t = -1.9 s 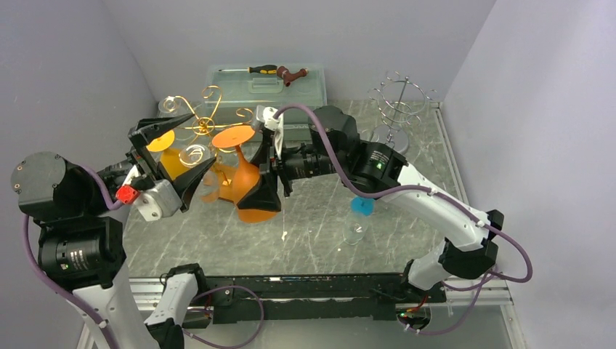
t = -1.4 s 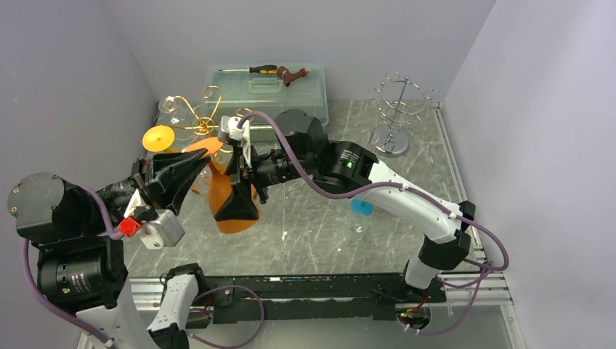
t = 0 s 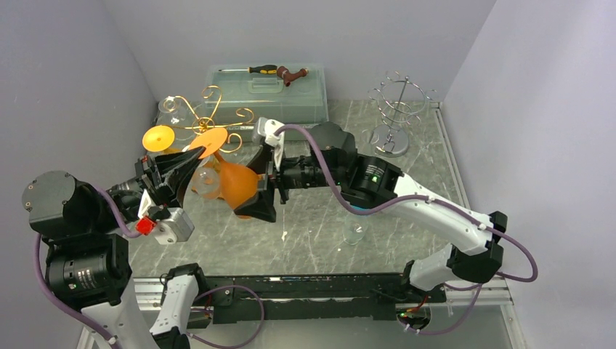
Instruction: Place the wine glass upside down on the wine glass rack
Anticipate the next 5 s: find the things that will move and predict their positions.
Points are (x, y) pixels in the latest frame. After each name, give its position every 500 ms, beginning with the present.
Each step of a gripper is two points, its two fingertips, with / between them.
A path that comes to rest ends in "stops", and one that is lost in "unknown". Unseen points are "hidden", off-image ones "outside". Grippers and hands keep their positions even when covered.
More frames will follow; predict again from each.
orange wine glass: (233, 177) (233, 178) (236, 180) (250, 163) (250, 156) (249, 148) (244, 147) (238, 152) (240, 158) stops
robot's left gripper: (205, 148)/(205, 148) (206, 148)/(206, 148) (201, 140)/(210, 159) (189, 126)/(213, 169) (170, 118)/(203, 154) (169, 125)/(201, 155) (166, 126)/(199, 154) (162, 124)/(196, 150) (154, 122)/(190, 144) stops
robot's right gripper: (234, 210)/(241, 173) (236, 209)/(240, 173) (236, 209)/(239, 180) (259, 178)/(267, 156) (255, 174)/(265, 154) (250, 171)/(259, 153) (245, 171)/(253, 152) (242, 175)/(248, 154) (242, 182)/(248, 160) (245, 183)/(251, 161) (243, 181)/(254, 155)

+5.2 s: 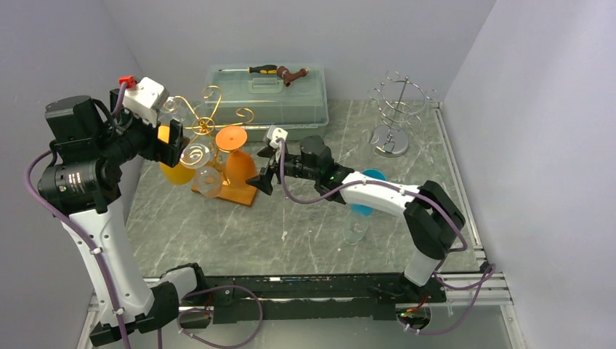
gold wire rack with wooden base: (216, 149) (216, 149) (216, 149) (216, 149) (216, 149) (216, 149) (216, 149) (217, 149) (221, 149) (226, 148) (230, 147)
yellow wine glass: (171, 159) (171, 159) (171, 159) (171, 159) (172, 159) (172, 159) (172, 159) (173, 158) (175, 155) (180, 147) (187, 140)
robot's left gripper: (154, 120)/(188, 139) (157, 118)/(190, 136) (166, 117)/(190, 132) (187, 119)/(203, 131) (197, 118)/(207, 126) (199, 120)/(205, 125) (202, 120)/(206, 125) (204, 120)/(206, 122) (207, 121)/(207, 121) (216, 116)/(217, 117) (221, 114)/(221, 115)
robot's right gripper: (246, 181)/(257, 155) (267, 161)/(282, 133) (257, 97)/(273, 85) (249, 110)/(257, 104) (249, 113)/(255, 108) (248, 110)/(256, 105) (246, 112)/(251, 109) (248, 115)/(250, 114) (253, 119)/(254, 119) (261, 121)/(261, 121) (264, 125)/(264, 125)

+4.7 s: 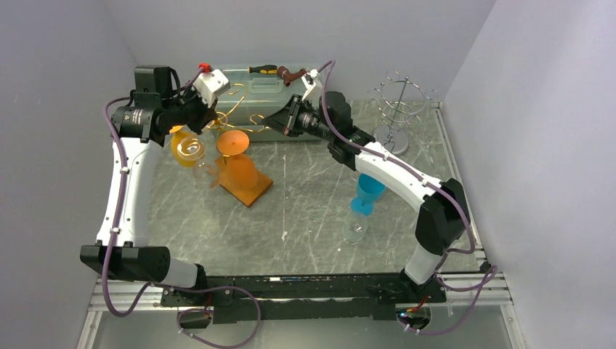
orange wine glass: (239, 161) (237, 161) (240, 162) (242, 166) (243, 171) (234, 179) (238, 167) (235, 162) stops
yellow wine glass: (183, 144) (191, 137) (196, 132) (202, 131) (203, 130) (193, 140) stops
robot's left gripper: (218, 115)/(218, 116) (222, 114)/(222, 115) (229, 114)/(230, 114) (235, 116)/(236, 116) (240, 113)/(246, 122) (242, 119)/(250, 131) (237, 107)/(251, 126) (224, 106)/(237, 118) (210, 106)/(224, 117) (212, 112)/(225, 122) (215, 113)/(227, 122)
robot's right gripper: (262, 123)/(262, 123) (264, 126)/(264, 126) (271, 130)/(271, 130) (275, 135)/(276, 135) (275, 138)/(276, 138) (267, 133)/(268, 133) (270, 123)/(271, 123) (272, 117)/(278, 117) (291, 126)/(292, 126) (279, 167)/(279, 167) (275, 172)/(275, 172)

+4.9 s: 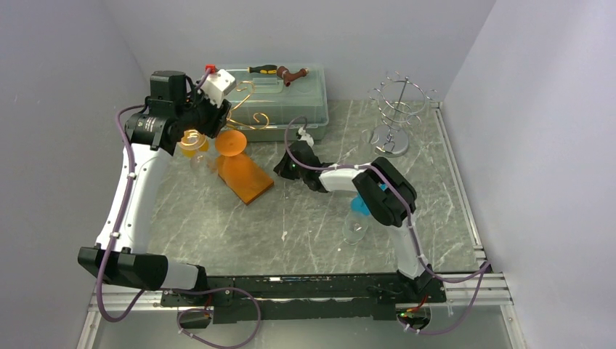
orange wine glass: (235, 160) (233, 163) (213, 173) (204, 177) stops
gold wire rack with wooden base: (231, 146) (229, 148) (222, 154) stops
yellow wine glass: (192, 136) (192, 136) (187, 131) (183, 127) stops
clear round-bowled glass: (199, 155) (196, 156) hidden hidden (172, 154) (172, 154) (172, 154) (172, 154) (172, 154) hidden hidden
robot's left gripper: (214, 113)/(226, 123) (215, 114)/(225, 122) (210, 122)/(219, 130) (209, 129)/(218, 136) (193, 94)/(223, 116) (198, 103)/(227, 126) (204, 113)/(231, 135) (204, 115)/(230, 137) (203, 117)/(230, 139) (200, 118)/(227, 142) (199, 122)/(226, 146)
robot's right gripper: (275, 170)/(275, 170) (268, 178)/(268, 178) (260, 187)/(260, 187) (259, 197)/(260, 197) (267, 162)/(289, 161) (341, 143)/(367, 143) (349, 158)/(373, 157) (347, 135)/(366, 133) (329, 188)/(351, 180) (336, 236)/(356, 229) (338, 237)/(351, 233)

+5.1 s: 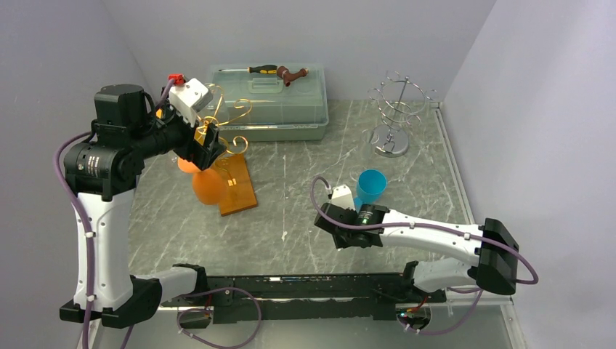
clear wine glass: hidden hidden hidden hidden (288, 136) (263, 132) (251, 134) (246, 136) (240, 152) (239, 158) (242, 160)
robot's left gripper: (199, 123)/(226, 147) (199, 124)/(226, 148) (199, 124)/(225, 147) (198, 124)/(225, 148) (211, 131)/(233, 155) (224, 135)/(243, 157) (232, 133)/(237, 138) (226, 125)/(226, 126) (223, 131)/(223, 131) (227, 135)/(227, 135) (227, 138)/(227, 139)
robot's right gripper: (340, 237)/(349, 234) (332, 223)/(343, 220) (343, 225)/(353, 222) (330, 212)/(331, 212) (299, 147)/(300, 147) (264, 131)/(265, 131) (256, 135)/(257, 135) (257, 154)/(268, 143) (271, 153)/(289, 138) (241, 181)/(249, 156) (238, 184)/(240, 167)

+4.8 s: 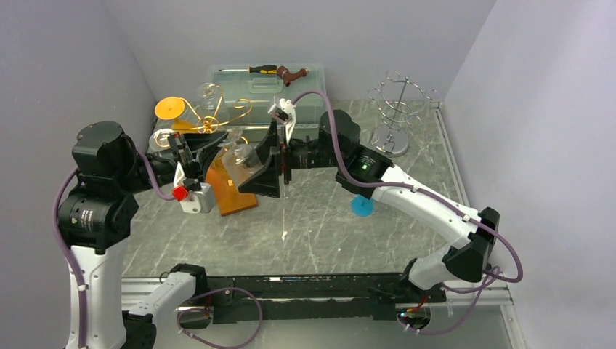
clear wine glass: (242, 160) (244, 160) (248, 154) (253, 148) (254, 140) (249, 143) (245, 143) (242, 148) (240, 154) stops
robot's left gripper: (228, 136)/(228, 136) (221, 116)/(231, 154) (206, 123)/(224, 162) (201, 137)/(223, 170) (196, 136)/(220, 166) (193, 137)/(218, 166) (190, 135)/(216, 164) (189, 134)/(215, 163) (187, 133)/(214, 161) (185, 134)/(212, 160) (181, 132)/(209, 157)
robot's right gripper: (238, 188)/(242, 164) (249, 178)/(256, 161) (264, 168)/(274, 153) (261, 163)/(269, 148) (253, 161)/(260, 145) (247, 160)/(254, 145) (241, 159)/(247, 143) (234, 166)/(240, 148) stops

